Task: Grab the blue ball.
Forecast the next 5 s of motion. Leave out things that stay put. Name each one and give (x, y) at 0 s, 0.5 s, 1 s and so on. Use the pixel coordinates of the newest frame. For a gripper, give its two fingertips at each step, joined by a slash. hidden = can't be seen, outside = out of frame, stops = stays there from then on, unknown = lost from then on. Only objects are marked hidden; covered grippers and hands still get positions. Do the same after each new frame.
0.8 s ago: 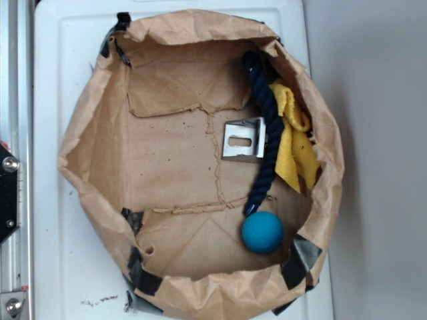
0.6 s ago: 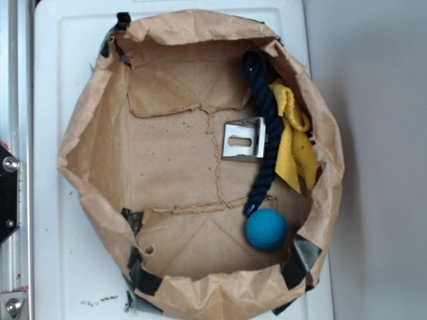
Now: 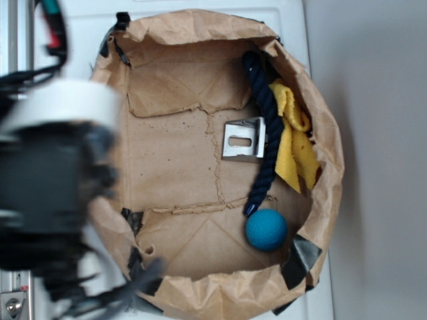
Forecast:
blue ball: (266, 229) hidden (266, 229) hidden hidden hidden (207, 209) hidden hidden hidden hidden
black robot gripper: (57, 147)/(50, 223) (224, 141)/(220, 212) (274, 150)/(270, 217) (253, 165)/(245, 226) (232, 181)/(220, 236) (223, 192)/(215, 245) (221, 187)/(210, 242) (173, 171)/(166, 233) (175, 164)/(167, 226) (190, 168)/(182, 223) (200, 177)/(195, 223)

